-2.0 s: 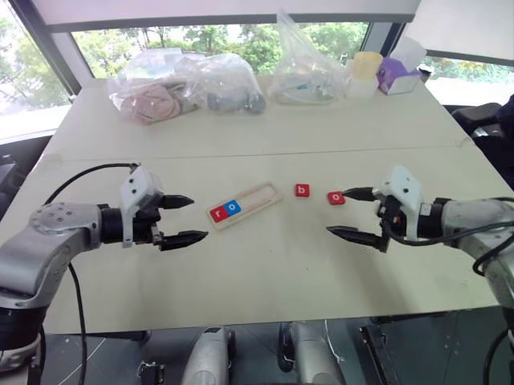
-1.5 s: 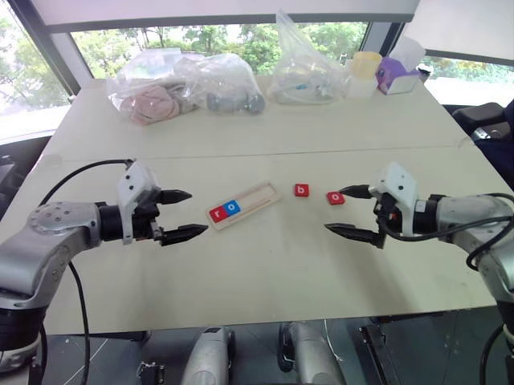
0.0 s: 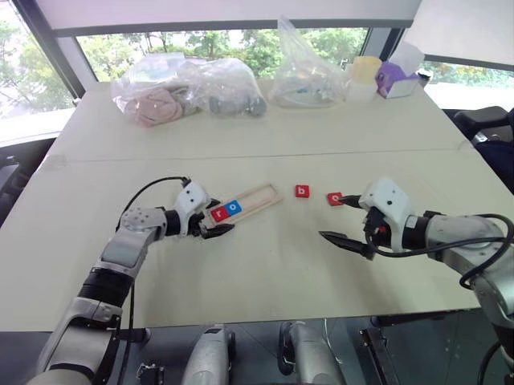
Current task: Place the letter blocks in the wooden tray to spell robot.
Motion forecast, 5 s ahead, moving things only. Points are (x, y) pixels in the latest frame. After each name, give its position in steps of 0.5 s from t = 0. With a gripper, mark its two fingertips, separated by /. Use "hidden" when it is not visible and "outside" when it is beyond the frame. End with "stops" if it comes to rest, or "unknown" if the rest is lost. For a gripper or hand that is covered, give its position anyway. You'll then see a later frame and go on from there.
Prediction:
wooden tray: (245, 206) (252, 219) (270, 248) stops
red letter r block: (218, 214) (224, 224) (239, 248) stops
blue letter o block: (232, 208) (239, 219) (255, 246) stops
red letter b block: (302, 190) (302, 190) (302, 190) (302, 190) (302, 190) (302, 190) (299, 190) (306, 201) (323, 219) (339, 236) (341, 239)
left gripper: (221, 202)/(235, 225) (227, 213)/(238, 237) (245, 235)/(250, 265) (250, 236)/(255, 268) (246, 234)/(252, 268) (228, 224)/(236, 262) (216, 213)/(227, 252) (216, 207)/(228, 246) (221, 205)/(233, 243) (225, 203)/(238, 241) (228, 204)/(240, 242)
right gripper: (337, 200)/(318, 232) (336, 199)/(317, 231) (334, 199)/(316, 232) (333, 198)/(315, 232) (327, 191)/(308, 222) (312, 176)/(287, 194) (309, 185)/(283, 190) (316, 198)/(292, 201) (332, 215)/(311, 219) (349, 232)/(330, 236) (354, 229)/(329, 240)

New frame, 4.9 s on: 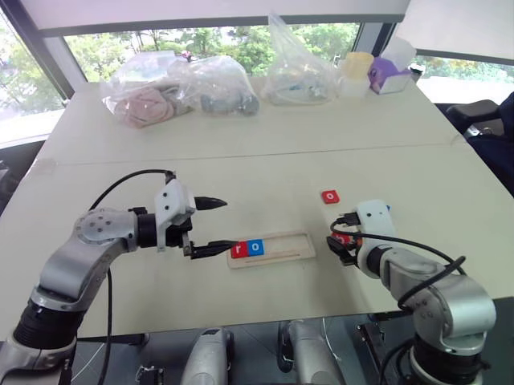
right gripper: (353, 230)/(327, 237) (354, 222)/(338, 251) (344, 223)/(337, 256) (339, 230)/(338, 253) (325, 220)/(325, 238) (329, 223)/(328, 241) (338, 230)/(337, 248) (341, 230)/(337, 248) (343, 233)/(341, 252) (345, 225)/(340, 253) (346, 229)/(340, 261)

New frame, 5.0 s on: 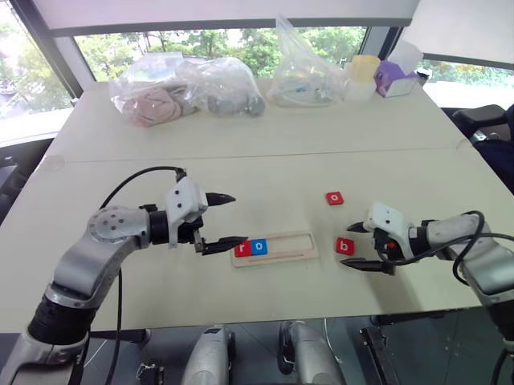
red letter b block: (345, 246) (321, 244) (298, 242) (280, 242) (275, 245) (275, 245) (276, 247) stops
left gripper: (236, 199)/(248, 237) (233, 204)/(244, 243) (231, 208)/(240, 248) (221, 222)/(231, 262) (220, 222)/(230, 263) (221, 213)/(232, 254) (223, 211)/(235, 252) (229, 211)/(239, 252) (228, 211)/(239, 252) (230, 212)/(240, 252) (232, 212)/(244, 252)
right gripper: (346, 229)/(340, 261) (321, 230)/(318, 257) (295, 231)/(296, 253) (277, 232)/(280, 251) (271, 234)/(275, 253) (270, 236)/(273, 254) (270, 223)/(274, 257) (272, 199)/(271, 233) (274, 202)/(271, 236) (294, 172)/(283, 204) (351, 171)/(324, 186)

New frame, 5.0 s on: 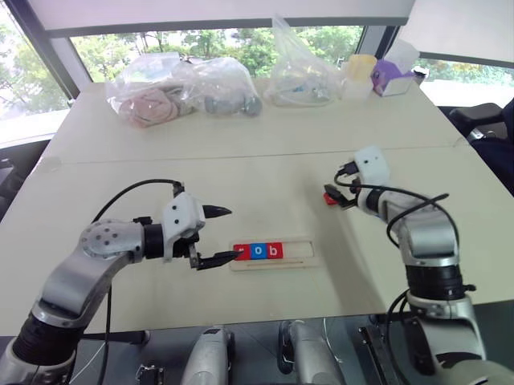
red letter o block: (334, 198) (334, 198) (334, 198) (351, 239) (351, 249) (349, 253) (353, 254) (355, 258) (354, 254) (353, 250) (353, 249)
right gripper: (351, 171)/(324, 186) (347, 191)/(318, 199) (344, 193)/(324, 197) (361, 234)/(341, 240) (358, 240)/(340, 250) (347, 224)/(336, 261) (345, 228)/(347, 264) (347, 230)/(348, 265) (352, 231)/(351, 265) (356, 232)/(354, 265) (355, 230)/(349, 262)

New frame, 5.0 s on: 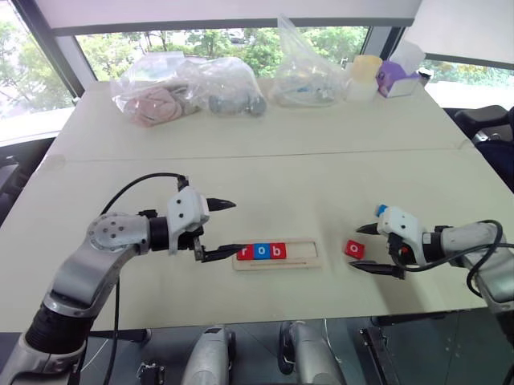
red letter o block: (353, 249) (353, 249) (337, 237) (313, 243) (294, 247) (294, 250) (292, 249) stops
left gripper: (237, 205)/(247, 245) (237, 205)/(248, 245) (237, 205)/(248, 245) (235, 213)/(246, 253) (231, 221)/(243, 262) (230, 225)/(239, 267) (230, 223)/(239, 264) (233, 219)/(242, 261) (236, 215)/(245, 257) stops
right gripper: (355, 230)/(349, 262) (353, 232)/(345, 262) (334, 229)/(331, 246) (310, 234)/(310, 252) (291, 238)/(293, 257) (291, 240)/(292, 259) (288, 239)/(290, 258) (289, 229)/(291, 258) (290, 221)/(292, 258) (292, 218)/(292, 254) (351, 175)/(331, 201)

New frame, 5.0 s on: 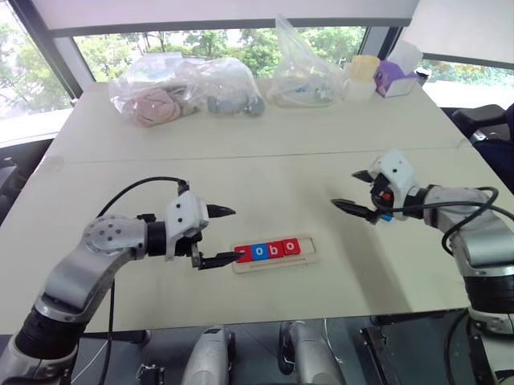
blue letter t block: (385, 212) (385, 212) (383, 211) (379, 212) (358, 216) (340, 226) (337, 237) (340, 240) stops
right gripper: (351, 175)/(331, 201) (378, 192)/(351, 204) (392, 204)/(363, 207) (389, 212)/(364, 208) (369, 218)/(348, 220) (351, 226)/(333, 233) (348, 234)/(331, 244) (349, 234)/(334, 249) (345, 227)/(338, 251) (341, 221)/(342, 253) (337, 222)/(345, 258)

